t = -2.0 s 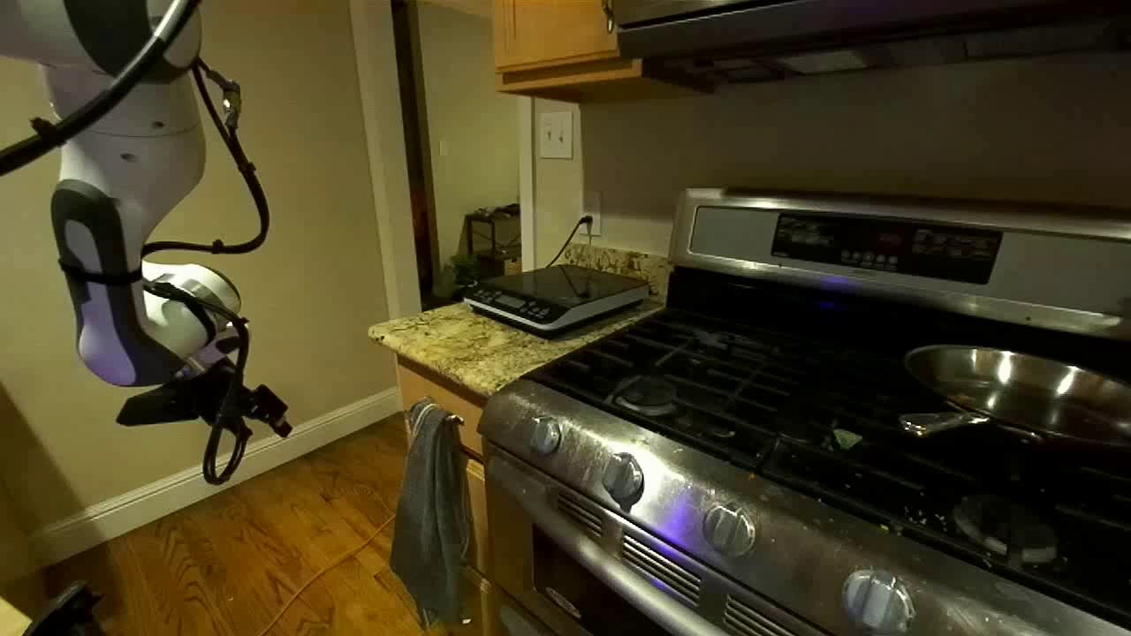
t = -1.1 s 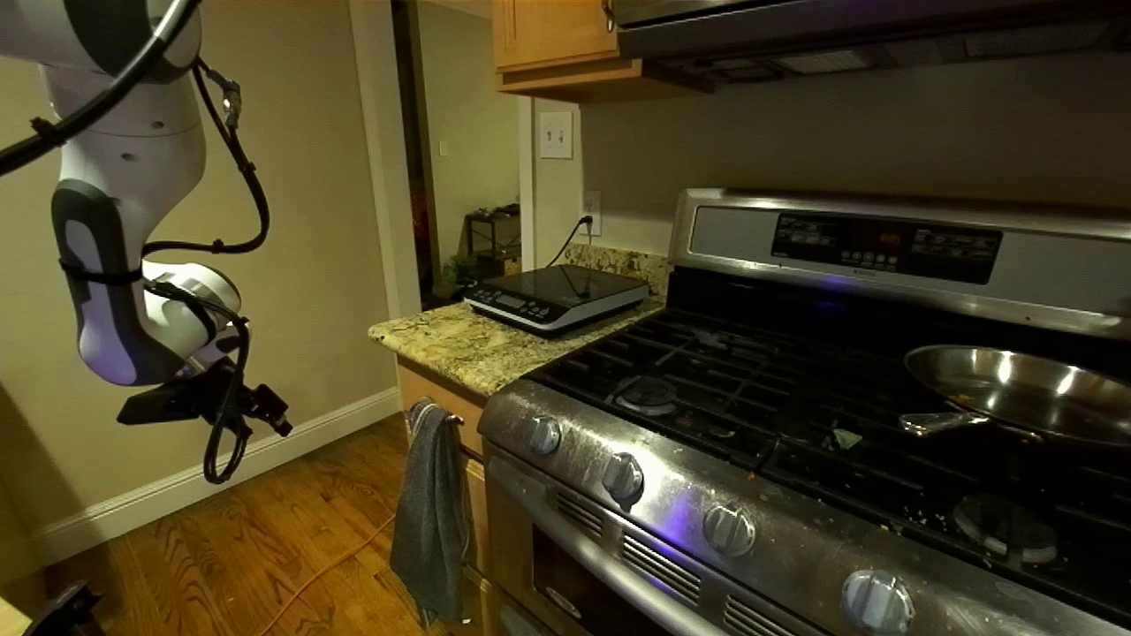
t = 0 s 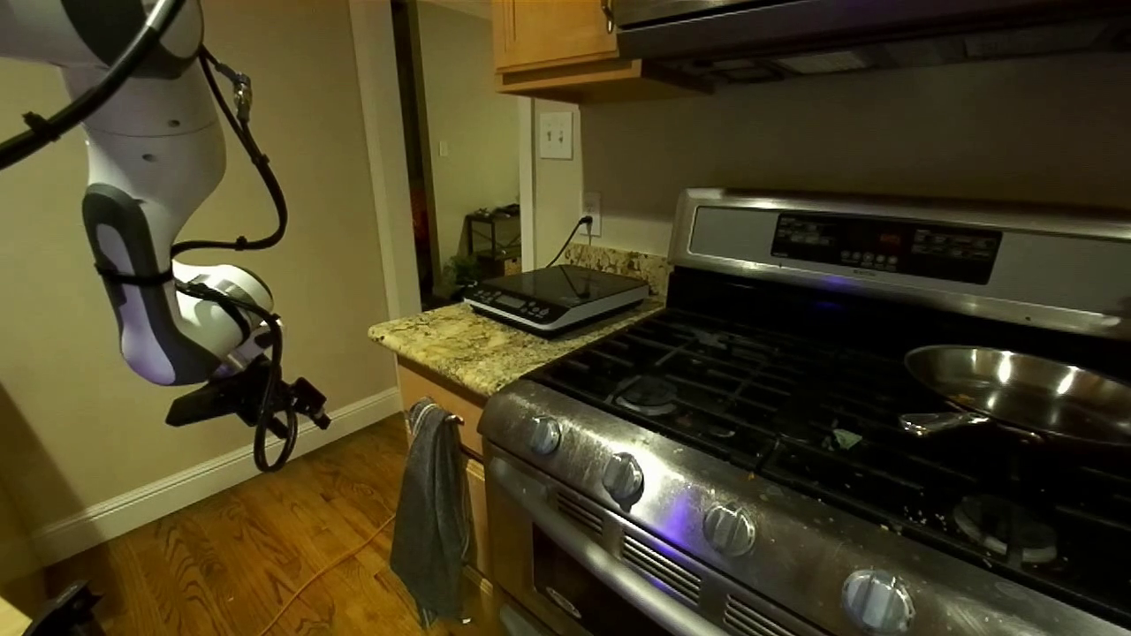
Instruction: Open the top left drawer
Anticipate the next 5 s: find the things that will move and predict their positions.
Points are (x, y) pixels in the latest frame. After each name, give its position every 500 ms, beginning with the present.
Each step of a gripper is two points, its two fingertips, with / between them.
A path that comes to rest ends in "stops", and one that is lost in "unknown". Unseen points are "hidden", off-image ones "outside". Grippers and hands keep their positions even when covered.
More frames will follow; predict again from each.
gripper: (325, 425)/(287, 433) (346, 426)/(302, 446) (361, 408)/(318, 430) (368, 410)/(324, 432) (406, 398)/(365, 421) (421, 407)/(378, 430) (423, 402)/(384, 431) (422, 393)/(390, 429) (425, 385)/(399, 425) (442, 407)/(413, 445) (450, 411)/(420, 448)

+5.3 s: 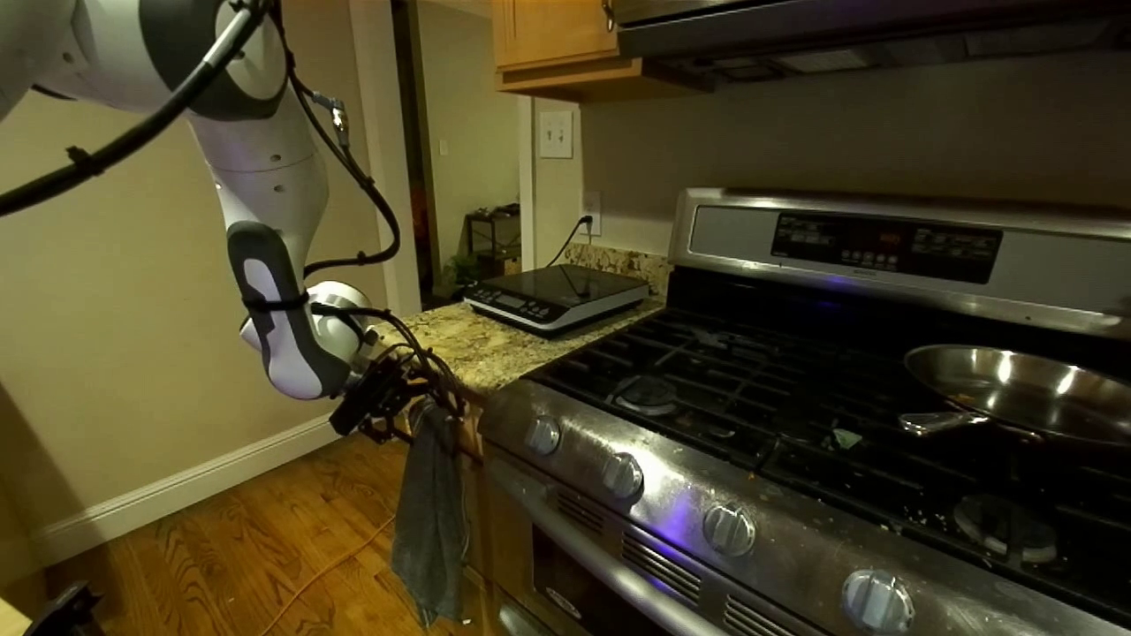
gripper: (443, 406)/(412, 440) (438, 408)/(420, 427) (435, 408)/(426, 419) (434, 408)/(424, 419) (430, 409)/(420, 420) (420, 413)/(410, 424) (419, 413)/(410, 424) (423, 412)/(414, 422) (422, 411)/(414, 422) (353, 434)/(347, 441) (292, 456)/(284, 464)

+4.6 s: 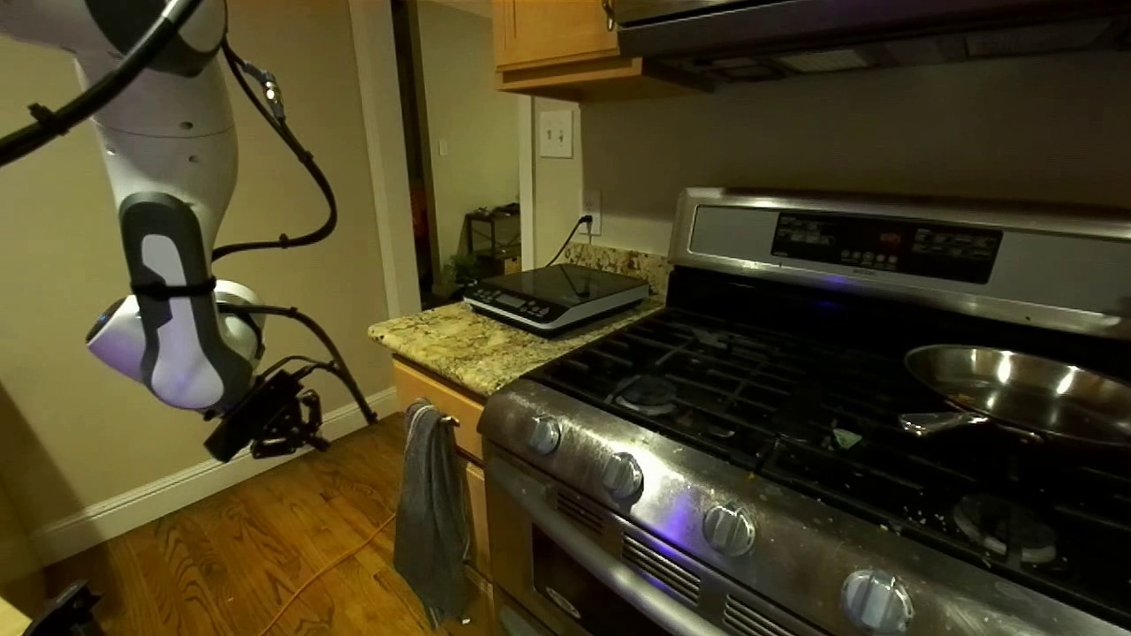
gripper: (326, 446)/(324, 448) (298, 450)/(286, 462) (360, 409)/(332, 441) (409, 388)/(379, 428) (418, 393)/(386, 431) (426, 400)/(395, 437) (436, 405)/(409, 437) (437, 411)/(423, 428) (435, 412)/(427, 423) (432, 412)/(425, 423) (424, 414)/(417, 426)

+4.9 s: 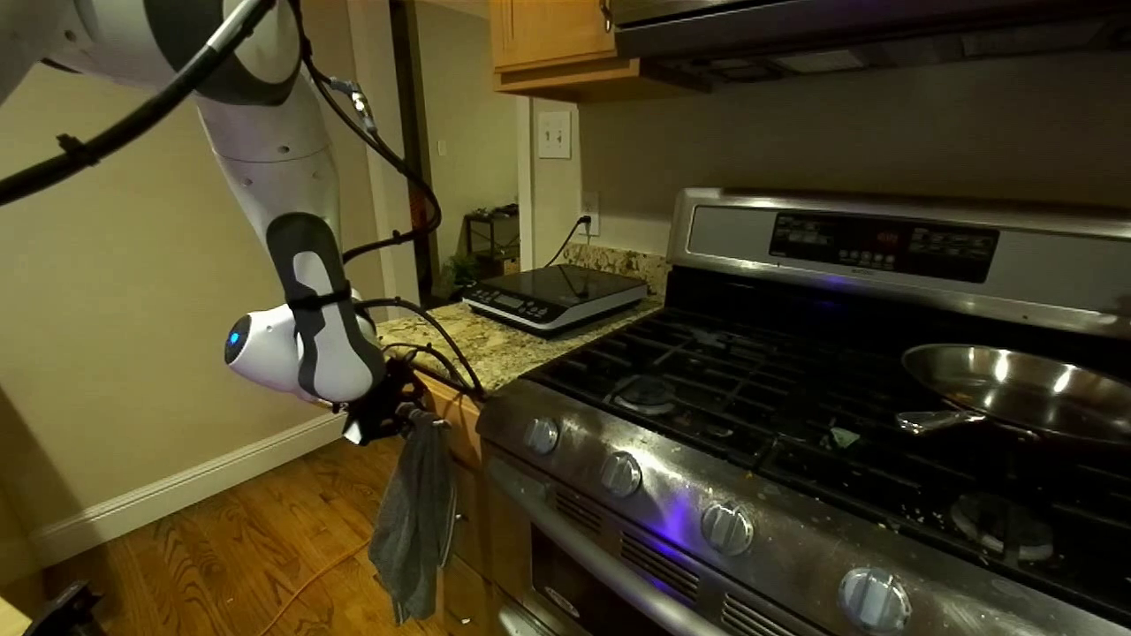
wooden drawer: (435, 412) (435, 412) (435, 412) (434, 413) (433, 414) (429, 418) (411, 430) (392, 443) (377, 453) stops
gray dish towel: (412, 518) (412, 518) (412, 518) (411, 518) (409, 519) (402, 523) (368, 539) (335, 555) (310, 568) stops
gripper: (425, 414)/(418, 426) (423, 414)/(416, 426) (422, 414)/(416, 426) (427, 413)/(420, 424) (426, 412)/(420, 424) (418, 415)/(412, 427) (357, 443)/(349, 456) (299, 469)/(283, 492) (273, 439)/(238, 485) (223, 376)/(185, 426) (254, 373)/(205, 417)

